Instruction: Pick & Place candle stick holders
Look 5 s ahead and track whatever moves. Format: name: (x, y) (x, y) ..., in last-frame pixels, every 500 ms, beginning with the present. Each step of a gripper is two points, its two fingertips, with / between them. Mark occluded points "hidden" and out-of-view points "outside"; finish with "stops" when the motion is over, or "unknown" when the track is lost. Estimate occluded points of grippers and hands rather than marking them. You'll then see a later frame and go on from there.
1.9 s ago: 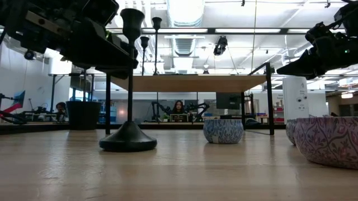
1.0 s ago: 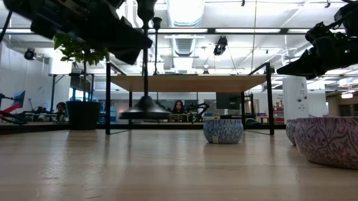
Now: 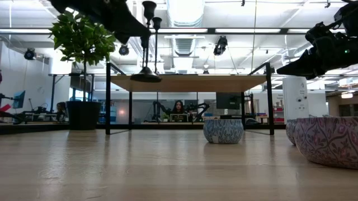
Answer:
black candlestick holder: (147, 42) (146, 42) (145, 42) (143, 43) (140, 47) (136, 51) stops
robot's left gripper: (149, 33)/(149, 33) (152, 25)/(152, 25) (149, 30)/(149, 30) (144, 37)/(144, 37) (138, 45)/(138, 45) (136, 46)/(136, 46) (136, 48)/(136, 47) (135, 47)/(137, 45) (124, 44)/(125, 41) (112, 29)/(110, 22) outside

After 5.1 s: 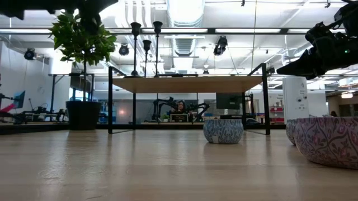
robot's left gripper: outside outside (102, 22)/(99, 16) (97, 38)/(95, 34) (93, 54)/(92, 51) stops
robot's right gripper: (277, 72)/(277, 72) (277, 72)/(277, 72) (277, 72)/(277, 72) (277, 72)/(277, 72) (277, 72)/(277, 72) (277, 72)/(277, 72) (277, 72)/(277, 72) (277, 72)/(277, 72) (273, 42)/(273, 42) (283, 0)/(283, 0) outside

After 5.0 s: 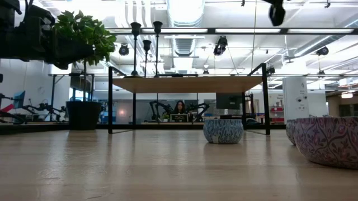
robot's right gripper: outside outside (296, 39)/(296, 39) (316, 57)/(306, 69) (332, 89)/(306, 97) (323, 96)/(289, 104) (327, 117)/(292, 118) (331, 130)/(296, 129) (335, 144)/(300, 140) (330, 144)/(297, 140) (327, 144)/(297, 140)

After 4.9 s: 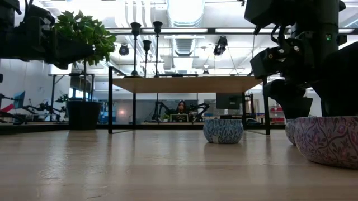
grey patterned candle tin: (308, 133) (308, 132) (309, 90) (274, 56) (244, 40) (240, 53) (228, 64) (215, 68) (212, 72) (212, 76) (212, 78)
robot's right gripper: (327, 144)/(297, 140) (327, 143)/(297, 139) (325, 97)/(296, 104) (279, 58)/(264, 69) (245, 41)/(239, 52) (237, 55)/(236, 61) (225, 67)/(225, 71) (209, 67)/(210, 71) (211, 76)/(212, 79) (210, 77)/(210, 81) (209, 79)/(210, 84)

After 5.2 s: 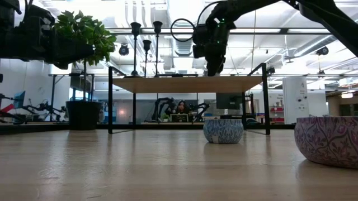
robot's right gripper: (209, 80)/(210, 85) (210, 82)/(211, 87) (210, 83)/(210, 88) (211, 85)/(212, 89) (211, 85)/(211, 89) (212, 85)/(211, 88) (211, 79)/(211, 83) (214, 68)/(214, 72) (231, 24)/(231, 39) outside (243, 13)/(226, 35)

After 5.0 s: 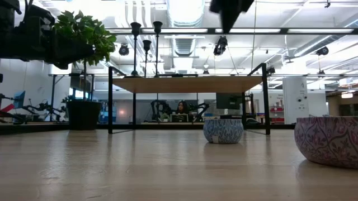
robot's right gripper: (243, 13)/(226, 35) (227, 64)/(213, 77) (232, 102)/(217, 108) (232, 118)/(218, 121) (233, 123)/(218, 125) (232, 128)/(218, 129) (224, 148)/(211, 145) (222, 149)/(210, 145) (220, 149)/(213, 146) (222, 151)/(217, 147) (221, 150)/(218, 147)

